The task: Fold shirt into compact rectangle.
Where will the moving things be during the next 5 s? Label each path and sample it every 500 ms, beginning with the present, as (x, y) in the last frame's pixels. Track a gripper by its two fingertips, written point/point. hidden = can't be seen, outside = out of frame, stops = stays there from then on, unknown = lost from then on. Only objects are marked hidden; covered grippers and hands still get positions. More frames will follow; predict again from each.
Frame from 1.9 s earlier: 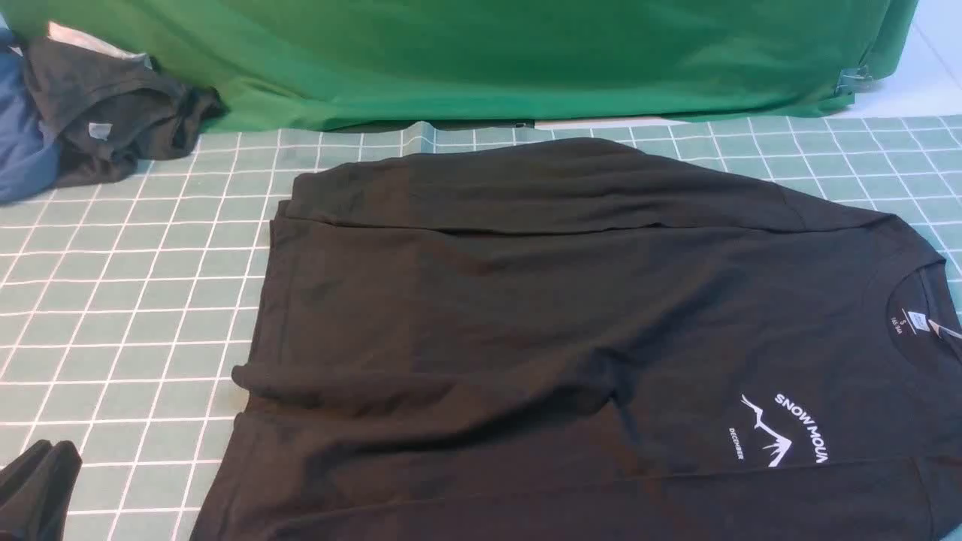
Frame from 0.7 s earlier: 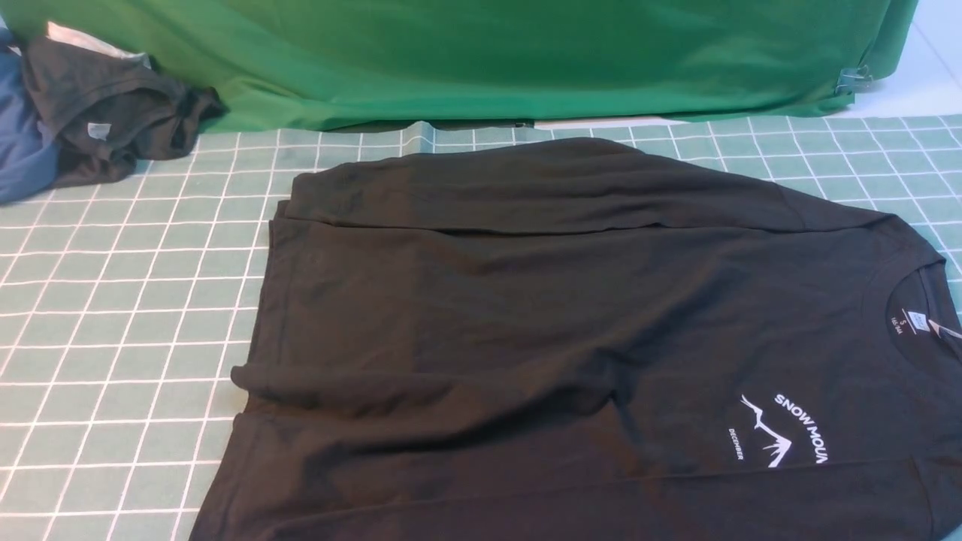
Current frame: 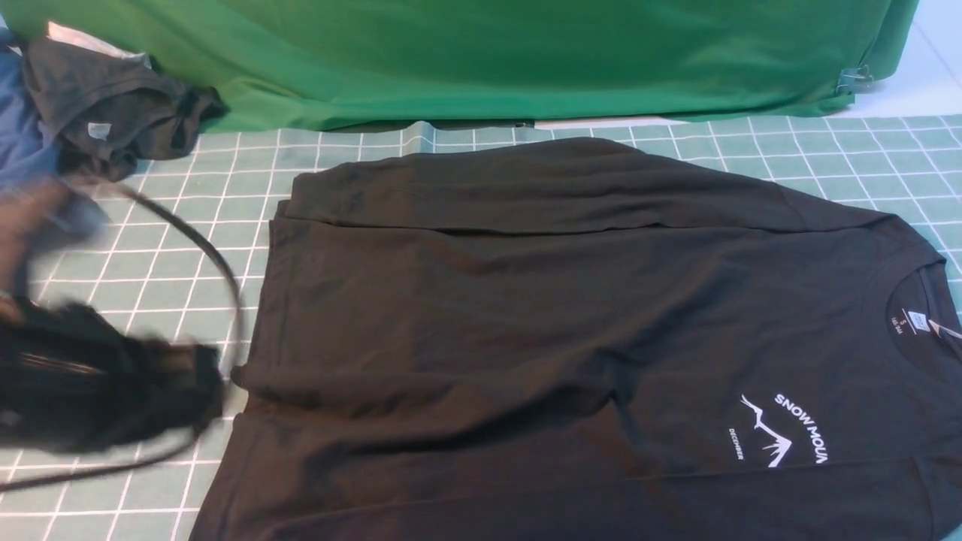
robot's left gripper: (199, 395)/(204, 394) outside outside outside outside (201, 521)/(252, 536) (211, 521)/(260, 537) outside outside (219, 309)/(222, 310) (229, 287)/(231, 287)

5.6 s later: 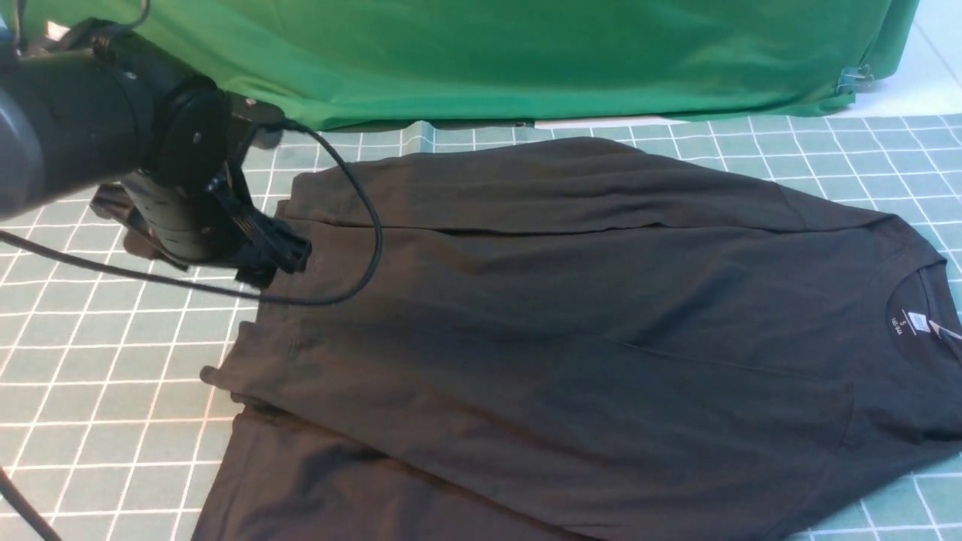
robot's left gripper: (197, 258)/(256, 276) (269, 160)/(320, 153) (286, 188)/(331, 185) (302, 210)/(328, 208) (311, 171)/(313, 171) (298, 153)/(300, 153) (288, 176)/(290, 176) (260, 262)/(262, 262) (257, 368)/(260, 367) (235, 376)/(278, 373) (203, 488)/(272, 488)

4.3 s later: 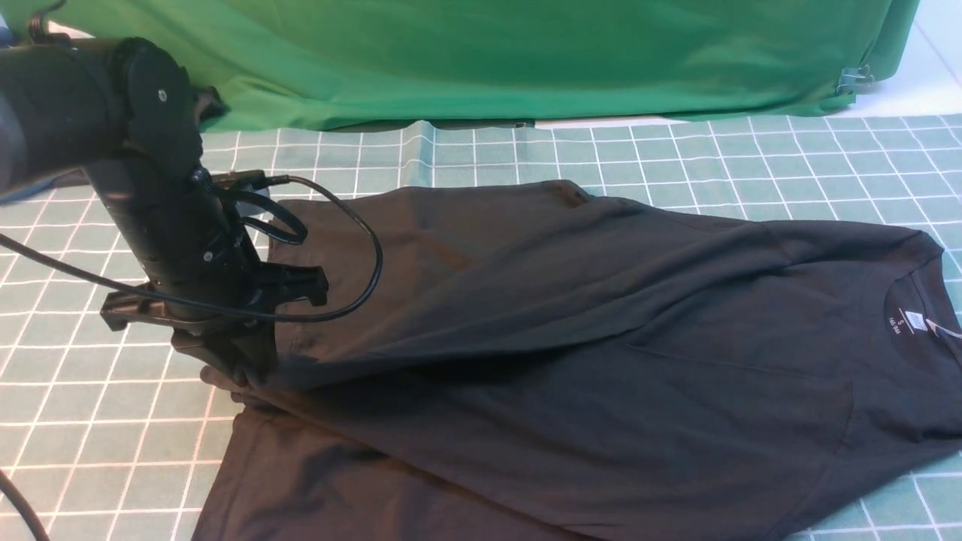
black long-sleeve shirt: (565, 368) (565, 368) (565, 368) (565, 368) (564, 370) (563, 372) (564, 373) (569, 376) (579, 382) (571, 359) (561, 321)
robot's left gripper: (252, 374)/(263, 373) (216, 397)/(283, 391) outside outside outside outside outside outside outside (203, 434)/(206, 433) (231, 243)/(234, 242)
robot's right gripper: outside outside outside outside outside (847, 509)/(896, 488) outside/(768, 514) outside outside (834, 463)/(836, 460) (785, 288)/(787, 285)

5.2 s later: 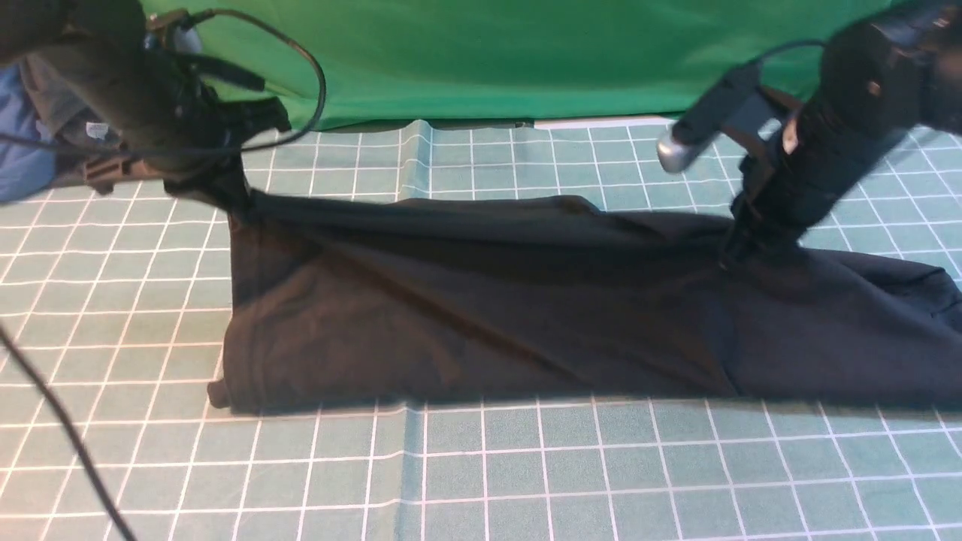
black long-sleeve shirt: (559, 307) (550, 277) stops
robot's left gripper: (237, 201)/(239, 201) (251, 168)/(253, 167) (257, 154)/(269, 150) (287, 130)/(309, 123) (463, 248)/(463, 248) (437, 197)/(437, 197) (399, 184)/(400, 184) (347, 303)/(348, 303) (344, 336)/(344, 336) stops
robot's right gripper: (749, 244)/(751, 242) (696, 202)/(699, 199) (670, 179)/(684, 165) (677, 99)/(680, 96) (654, 152)/(655, 152) (657, 164)/(658, 164) (778, 173)/(779, 173) (907, 258)/(932, 254) (866, 280)/(906, 272) (911, 244)/(915, 243) (918, 231)/(924, 230)

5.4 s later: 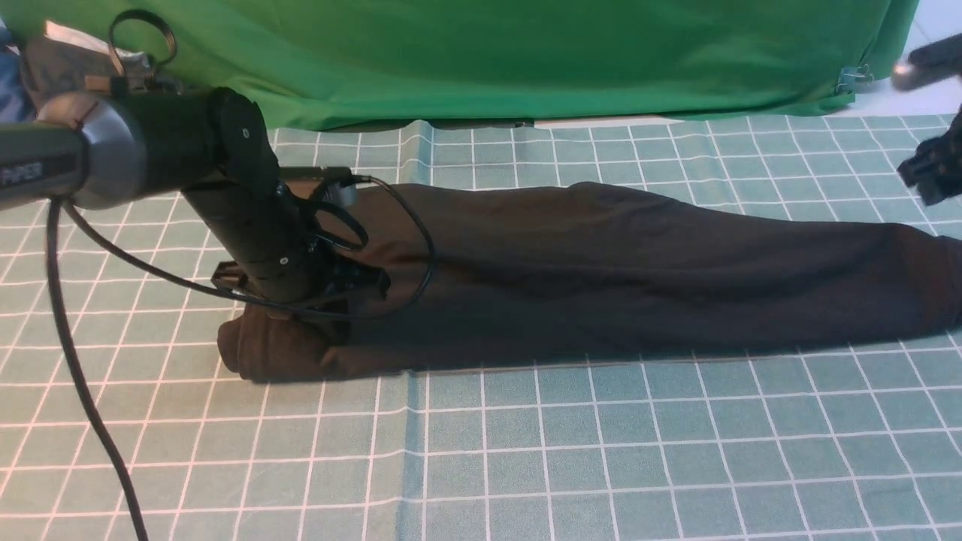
black long-sleeve shirt: (558, 280) (558, 280) (558, 280) (558, 280) (558, 280) (558, 280) (560, 280) (622, 277) (611, 271) (558, 272) (529, 278)
robot's left gripper: (340, 335)/(340, 335) (341, 300)/(341, 300) (392, 343)/(393, 343) (363, 344)/(363, 344) (279, 280)/(280, 280) (284, 276)/(285, 276) (285, 280)/(285, 280) (230, 241)/(230, 241) (181, 228)/(182, 228) (201, 225)/(202, 224) (201, 225)/(202, 224)
robot's right gripper: (930, 194)/outside (948, 211)/(950, 211) (751, 265)/(752, 265) (904, 299)/(907, 298) outside (917, 260)/outside (907, 289)/(938, 291) outside (893, 133)/(898, 132) (541, 140)/(546, 140) (412, 228)/(421, 229)

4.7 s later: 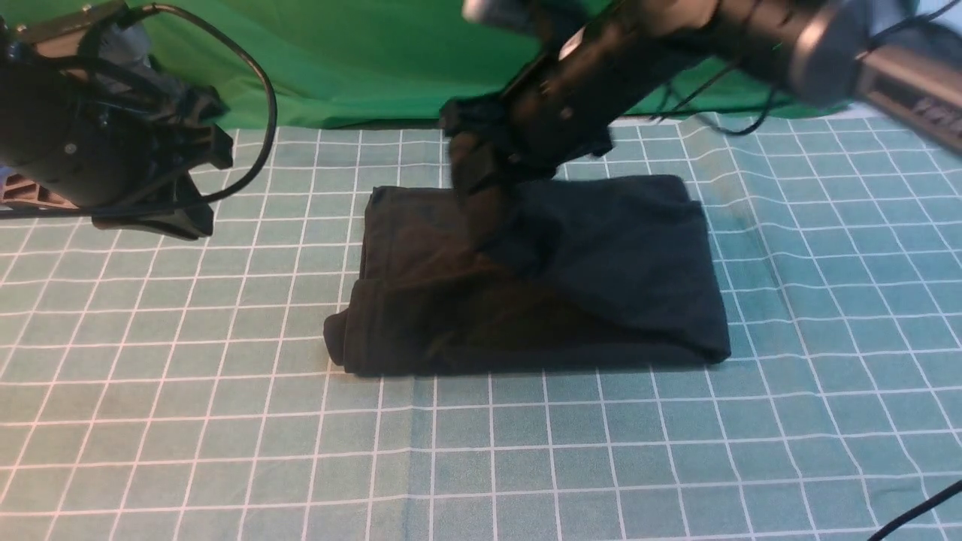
robot's left gripper: (201, 225)/(202, 224) (205, 223)/(206, 223) (237, 207)/(238, 206) (428, 229)/(429, 229) (379, 317)/(381, 317) (398, 242)/(399, 242) (411, 323)/(412, 323) (442, 198)/(443, 198) (426, 280)/(427, 280) (407, 223)/(408, 223) (344, 157)/(346, 157)
robot's right gripper: (468, 179)/(472, 179) (380, 233)/(414, 237) (528, 153)/(543, 150) (683, 220)/(685, 220) (678, 326)/(680, 326) (683, 273)/(684, 272) (695, 355)/(697, 355) (655, 126)/(657, 125) (618, 211)/(620, 210) (666, 130)/(671, 129) (705, 85)/(718, 82)

